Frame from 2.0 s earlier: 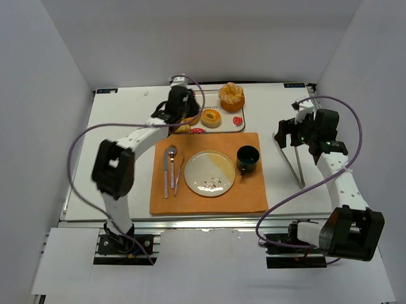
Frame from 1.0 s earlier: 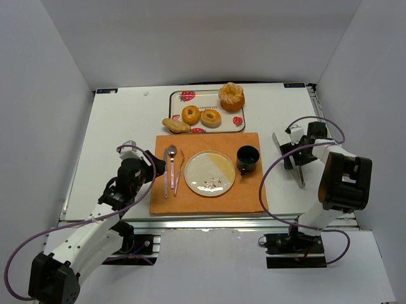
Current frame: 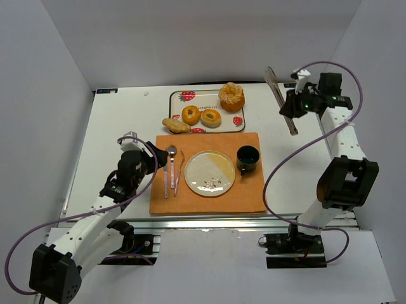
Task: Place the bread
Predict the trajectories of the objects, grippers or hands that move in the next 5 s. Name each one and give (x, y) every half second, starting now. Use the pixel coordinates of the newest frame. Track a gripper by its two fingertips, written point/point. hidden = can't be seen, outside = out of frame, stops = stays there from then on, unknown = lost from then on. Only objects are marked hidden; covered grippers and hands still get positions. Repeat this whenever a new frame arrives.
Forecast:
metal tongs: (280, 100) (256, 99) (251, 96) (254, 96) (251, 97) (251, 98) (251, 97) (251, 97) (252, 99) (252, 101) (255, 100)
robot's right gripper: (279, 112)/(283, 110) (256, 105)/(261, 105) (251, 101)/(256, 102) (252, 99)/(259, 100) (250, 103)/(256, 104) (250, 102)/(257, 103) (250, 102)/(257, 103) (250, 102)/(258, 103) (250, 104)/(258, 105) (251, 107)/(256, 107) (256, 105)/(257, 105)

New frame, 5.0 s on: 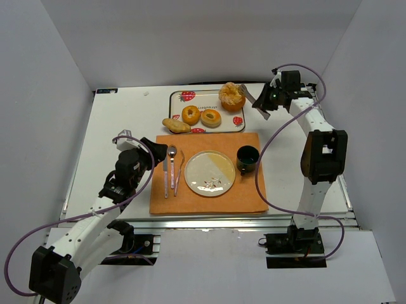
metal tongs: (254, 101) (254, 112) (238, 154) (241, 160) (241, 155) (243, 123) (240, 119) (239, 117) (239, 116) (238, 116) (236, 120)
large round crusty bread: (232, 97) (227, 108) (200, 159) (203, 167) stops
robot's right gripper: (254, 106)/(255, 106) (252, 106)/(253, 107) (242, 160)/(243, 159) (245, 169)/(247, 166) (244, 160)/(248, 156) (244, 123)/(247, 122) (240, 124)/(246, 124) (238, 122)/(245, 122) (238, 121)/(244, 122) (238, 120)/(245, 121) (235, 125)/(242, 125)

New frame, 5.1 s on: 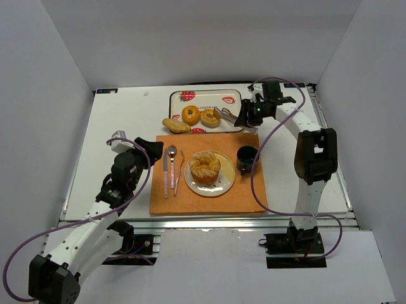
metal tongs: (235, 120) (234, 121) (237, 118) (239, 143) (241, 162) (241, 160) (240, 157) (252, 147) (284, 135) (291, 153) (292, 155)
pale golden bagel: (211, 118) (209, 119) (210, 115) (203, 145) (202, 163) stops
robot's left gripper: (151, 149)/(161, 142) (151, 149)/(161, 142) (151, 148)/(161, 142) (151, 148)/(161, 141) (152, 148)/(162, 142) (152, 149)/(161, 142) (152, 149)/(161, 142) (153, 148)/(161, 143) (172, 154)/(178, 151) (180, 156)/(191, 155) (181, 156)/(195, 157)
robot's right gripper: (235, 125)/(242, 126) (235, 126)/(239, 127) (237, 124)/(239, 124) (242, 139)/(243, 137) (246, 167)/(247, 165) (246, 165)/(247, 163) (245, 164)/(247, 160) (245, 155)/(246, 153) (288, 149)/(290, 149) (288, 166)/(299, 163) (292, 152)/(310, 148)

